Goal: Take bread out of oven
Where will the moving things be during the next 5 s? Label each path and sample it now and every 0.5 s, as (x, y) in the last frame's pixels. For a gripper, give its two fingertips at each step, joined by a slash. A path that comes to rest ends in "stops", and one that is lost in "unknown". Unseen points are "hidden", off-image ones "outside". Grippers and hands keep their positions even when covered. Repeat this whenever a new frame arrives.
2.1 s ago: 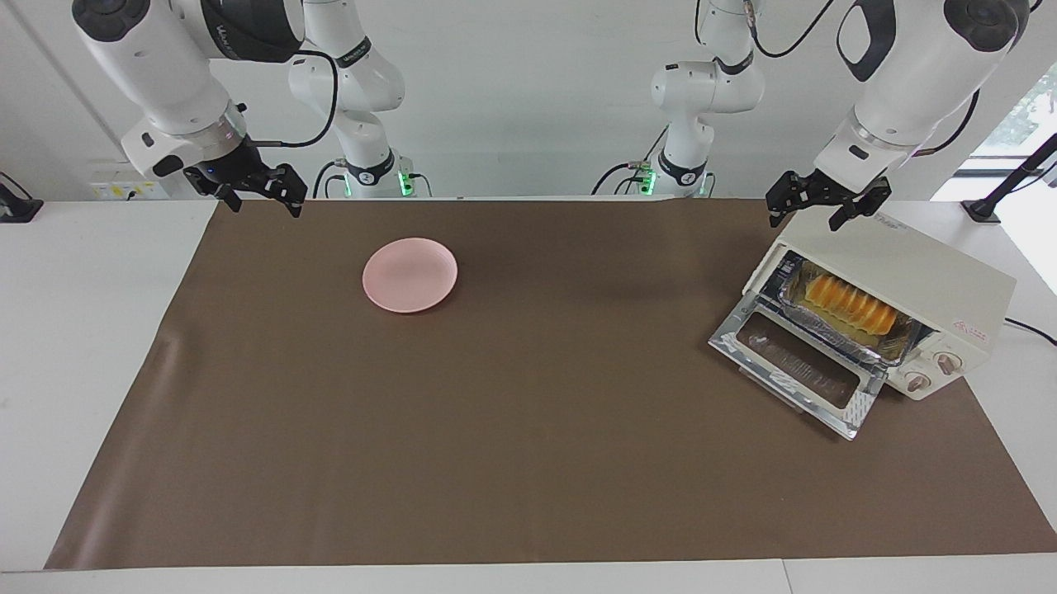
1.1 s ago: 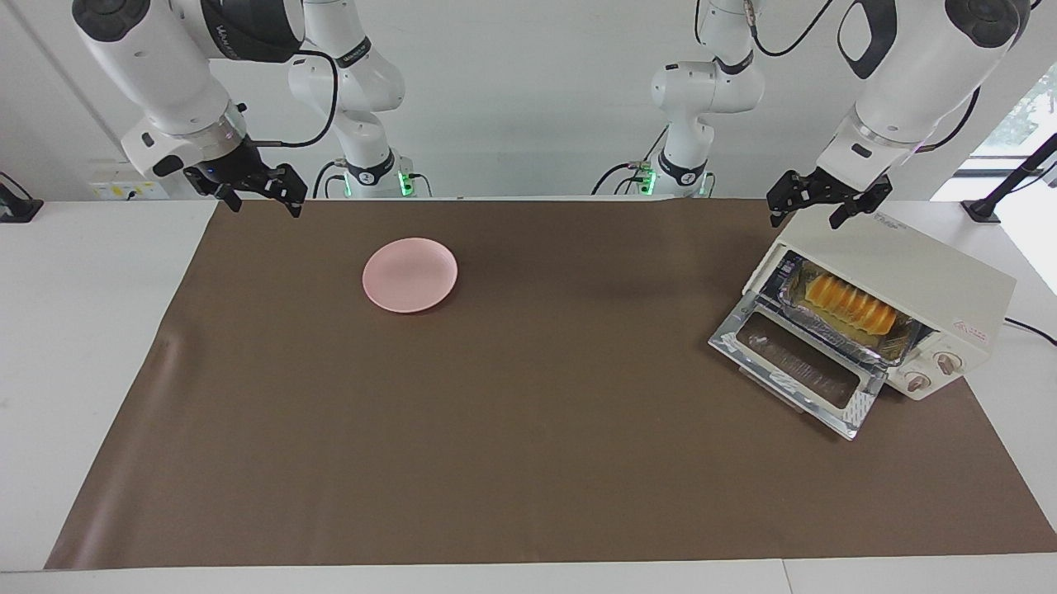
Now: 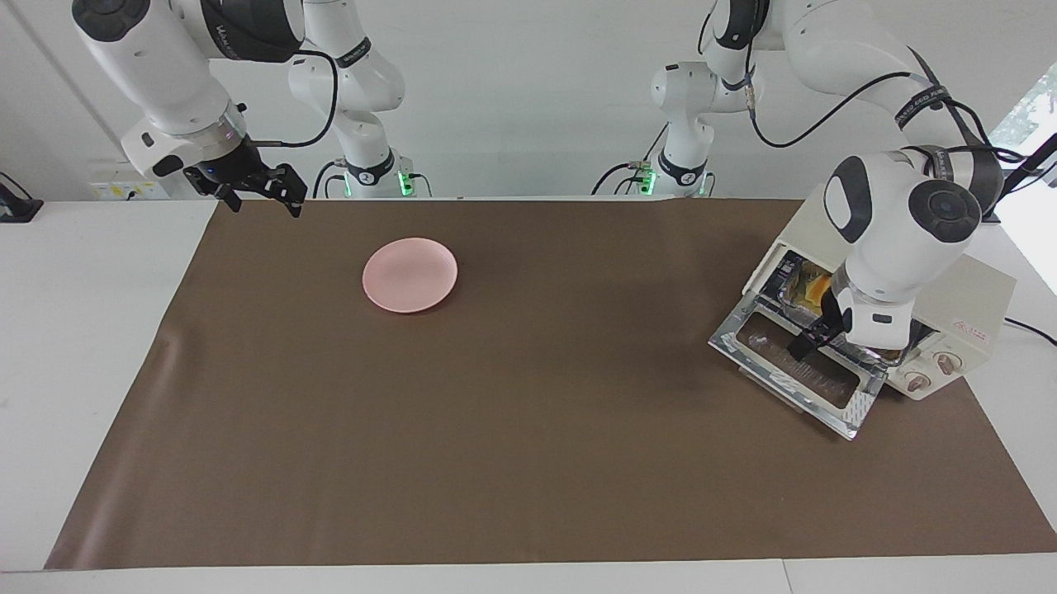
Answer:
ridged golden bread: (851, 304) (851, 304) (851, 304) (850, 305) (847, 318) (762, 343) (626, 338) (515, 330) (496, 327) stops
aluminium foil tray: (846, 312) (846, 312) (846, 312) (845, 312) (844, 320) (752, 342) (617, 335) (509, 327) (487, 326) stops
robot's left gripper: (815, 358)/(849, 328) (815, 354)/(842, 321) (809, 353)/(833, 323) (809, 346)/(826, 326) (812, 343)/(813, 342) (703, 351)/(704, 351) (556, 337)/(557, 337) (465, 323)/(466, 323) (446, 322)/(452, 322) (450, 330)/(495, 325) (555, 330)/(603, 317)
robot's right gripper: (239, 207)/(295, 212) (239, 207)/(295, 212) (239, 207)/(295, 212) (239, 207)/(295, 212) (239, 207)/(295, 212) (239, 207)/(295, 212) (239, 207)/(295, 212) (240, 205)/(296, 210) (251, 201)/(308, 205) (259, 224)/(317, 225) (318, 267)/(374, 261)

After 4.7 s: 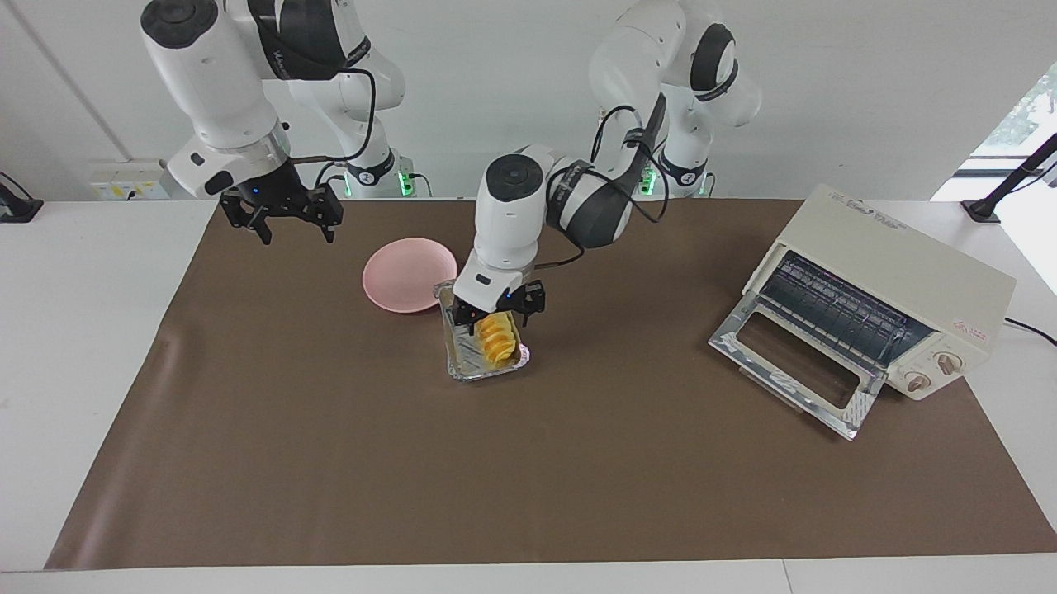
ridged golden bread: (492, 328) (492, 328) (492, 328) (492, 328) (492, 328) (494, 338) (450, 367) (416, 382) (403, 389) stops
aluminium foil tray: (481, 327) (481, 327) (481, 327) (481, 327) (481, 327) (485, 335) (435, 361) (398, 377) (383, 385) stops
robot's left gripper: (480, 331)/(528, 322) (635, 312)/(684, 300) (751, 268)/(804, 265) (763, 205)/(815, 205) (764, 213)/(815, 213) (756, 219)/(809, 219) (762, 224)/(815, 224) stops
robot's right gripper: (271, 240)/(329, 238) (372, 290)/(426, 282) (422, 320)/(470, 313) (425, 333)/(470, 328) (437, 337)/(459, 335) (449, 339)/(450, 339) (386, 367)/(387, 367) (363, 380)/(364, 380) (342, 390)/(354, 389) (333, 383)/(383, 377) (356, 392)/(404, 389)

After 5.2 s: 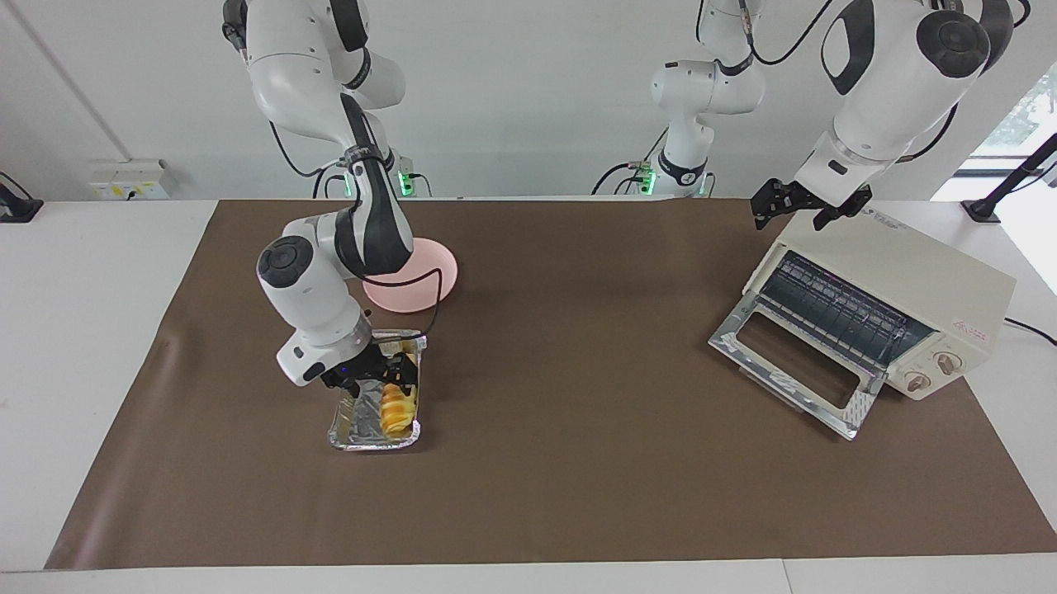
ridged golden bread: (398, 393) (395, 393) (392, 388) (388, 353) (413, 285) (421, 271) stops
robot's right gripper: (362, 396)/(409, 394) (376, 400)/(406, 400) (385, 397)/(390, 397) (379, 330)/(383, 330) (409, 281)/(413, 282) (416, 277)/(419, 277) (409, 275)/(424, 275) (359, 270)/(407, 270) (279, 227)/(336, 229) (255, 223)/(312, 227) (240, 223)/(299, 229)

